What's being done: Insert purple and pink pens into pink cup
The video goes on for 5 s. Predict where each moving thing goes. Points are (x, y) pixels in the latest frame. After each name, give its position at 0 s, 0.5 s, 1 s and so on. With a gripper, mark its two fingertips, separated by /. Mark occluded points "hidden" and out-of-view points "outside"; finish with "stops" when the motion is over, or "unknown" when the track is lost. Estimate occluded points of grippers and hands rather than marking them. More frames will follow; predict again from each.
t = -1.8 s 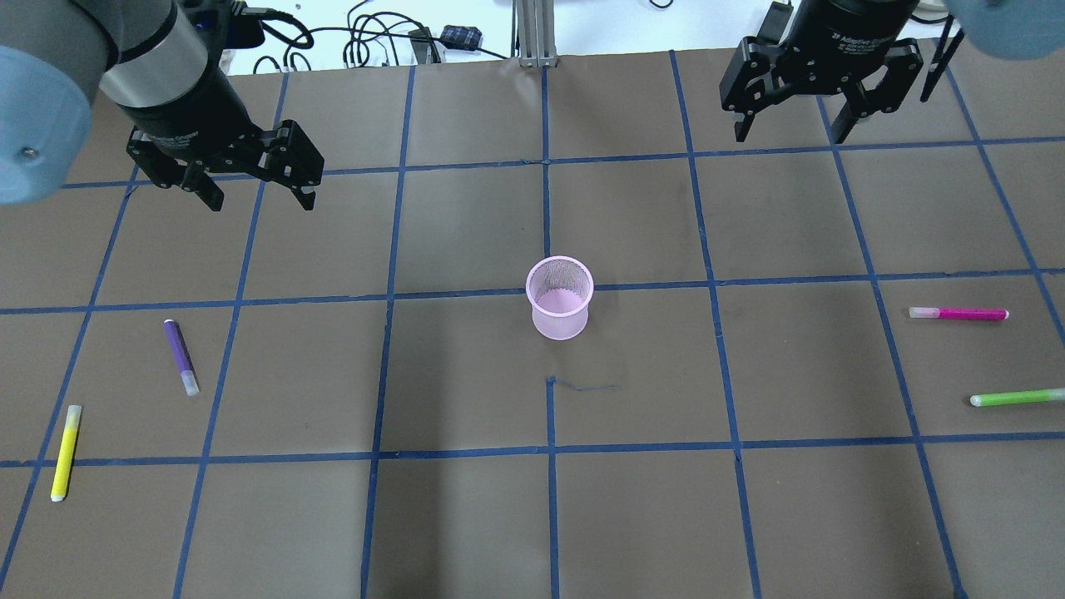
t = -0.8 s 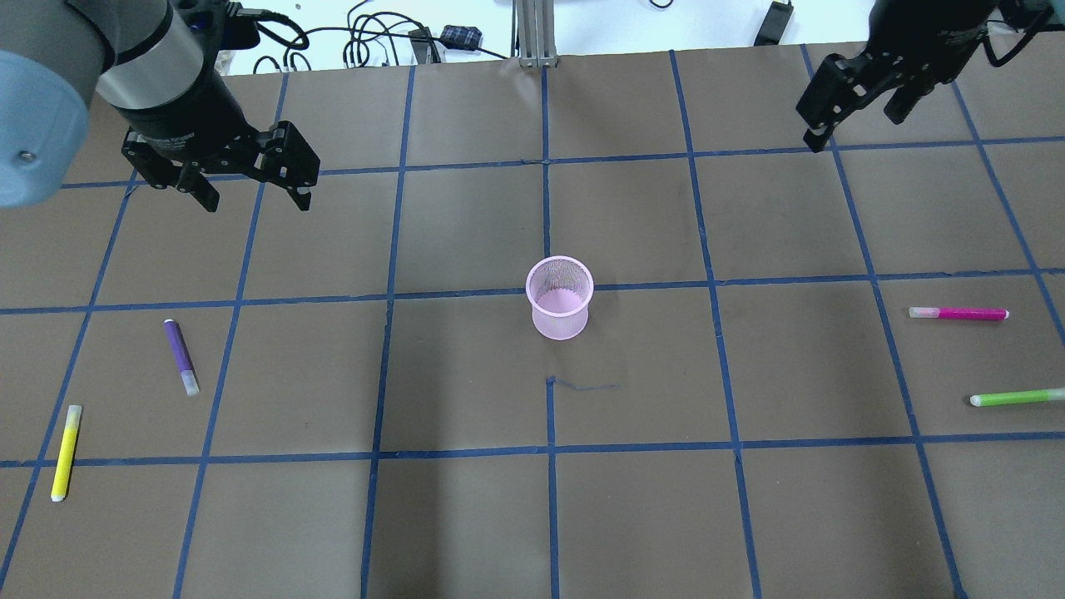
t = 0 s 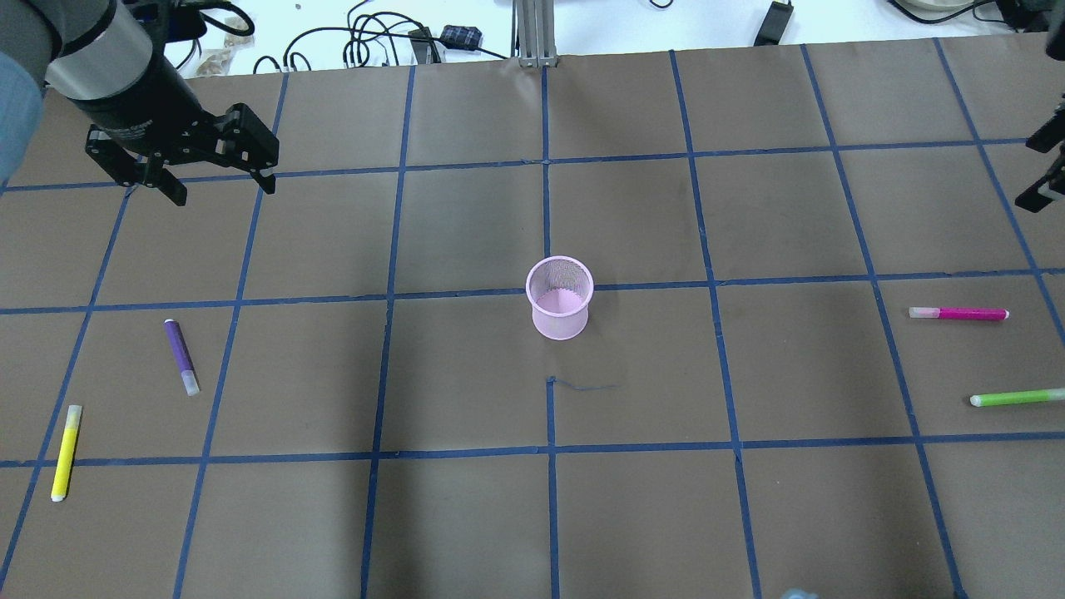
purple pen: (181, 358) (181, 358) (181, 358) (181, 358) (181, 358) (181, 358) (181, 358) (188, 355) (178, 315) (161, 265) (181, 251)
pink pen: (958, 313) (958, 313) (958, 313) (958, 313) (958, 313) (961, 309) (970, 294) (950, 250) (849, 215) (733, 200) (631, 229)
robot's left gripper: (188, 199)/(269, 188) (106, 221)/(183, 197) (76, 269)/(143, 239) (115, 299)/(174, 271) (129, 321)/(185, 293) (147, 336)/(199, 308) (158, 339)/(202, 316) (176, 329)/(187, 322) (165, 307)/(175, 302) (150, 224)/(160, 219) (168, 221)/(179, 216)
robot's right gripper: (1021, 201)/(1035, 147) outside/(1057, 218) (1045, 315)/(1028, 261) (1004, 327)/(987, 276) (983, 333)/(969, 295) (975, 325)/(968, 305) (983, 311)/(979, 298) (984, 263)/(980, 249) (893, 224)/(890, 209) (737, 215)/(736, 200) (645, 248)/(646, 233)

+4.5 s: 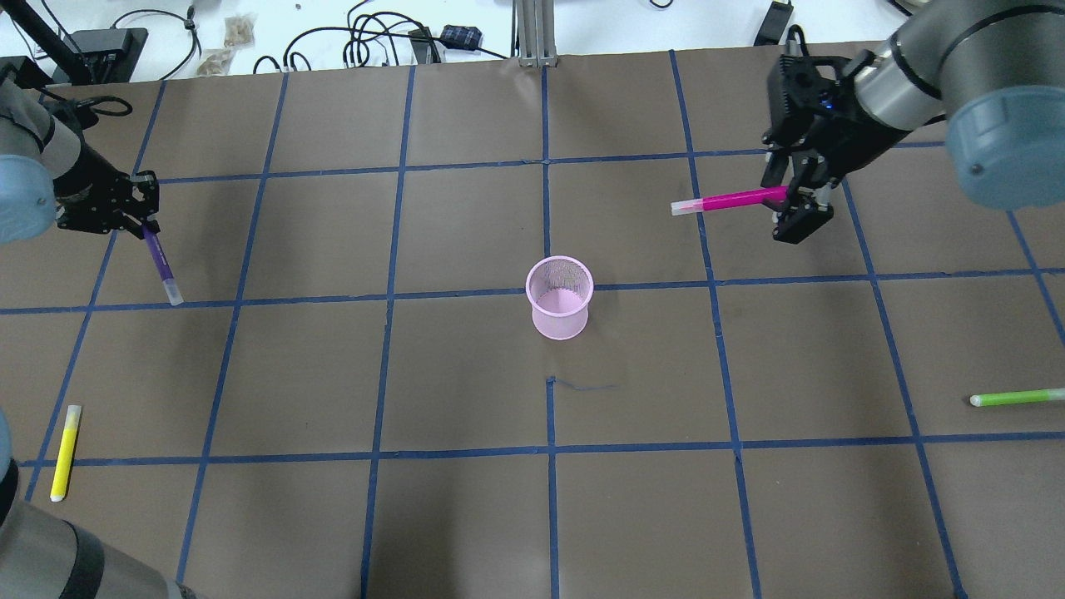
purple pen: (161, 265) (181, 251) (187, 248) (198, 228) (262, 189) (363, 183) (465, 200) (535, 236) (551, 268) (550, 286) (549, 289)
pink pen: (732, 200) (630, 230) (581, 277) (568, 293) stops
robot's left gripper: (150, 222)/(161, 218) (168, 221)/(179, 217) (172, 217)/(183, 213) (184, 194)/(195, 191) (246, 144)/(257, 141) (372, 135)/(384, 131) (475, 163)/(486, 158) (514, 202)/(525, 195) (522, 220)/(532, 215) (520, 240)/(534, 233) (501, 237)/(556, 207)
robot's right gripper: (734, 215)/(733, 200) (643, 249)/(643, 234) (614, 281)/(612, 265) (614, 287)/(610, 255) (645, 237)/(643, 181) (703, 186)/(714, 133) (695, 181)/(751, 132) (698, 179)/(773, 148) (702, 174)/(786, 152) (706, 164)/(796, 152) (707, 164)/(798, 153)

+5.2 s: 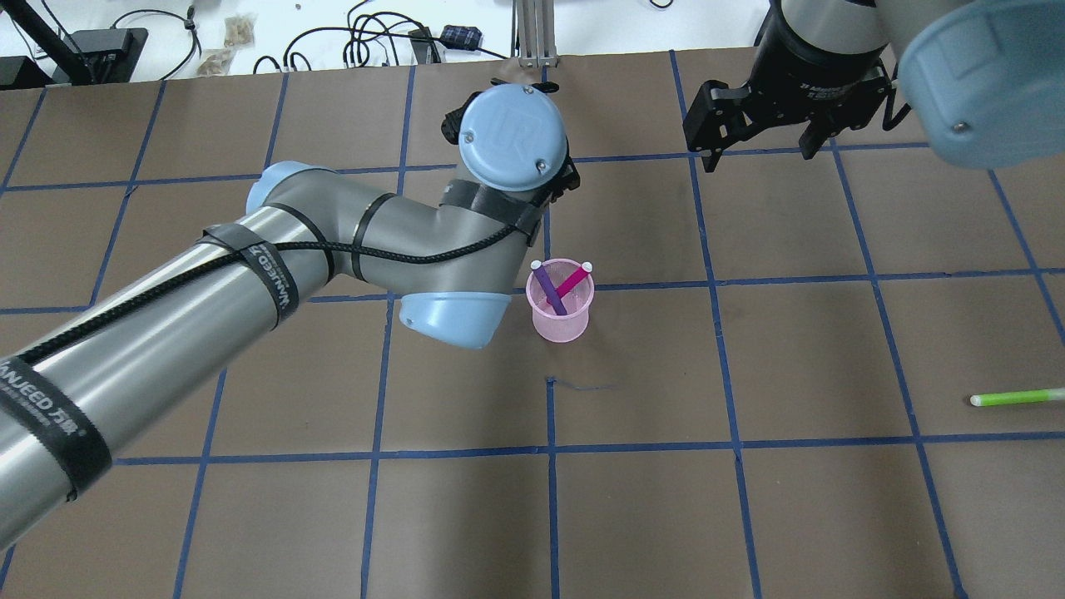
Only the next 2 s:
robot's left gripper: (480, 221)/(542, 192) (377, 185)/(445, 164) (278, 174)/(356, 160) (231, 195)/(313, 188) (214, 232)/(299, 232)

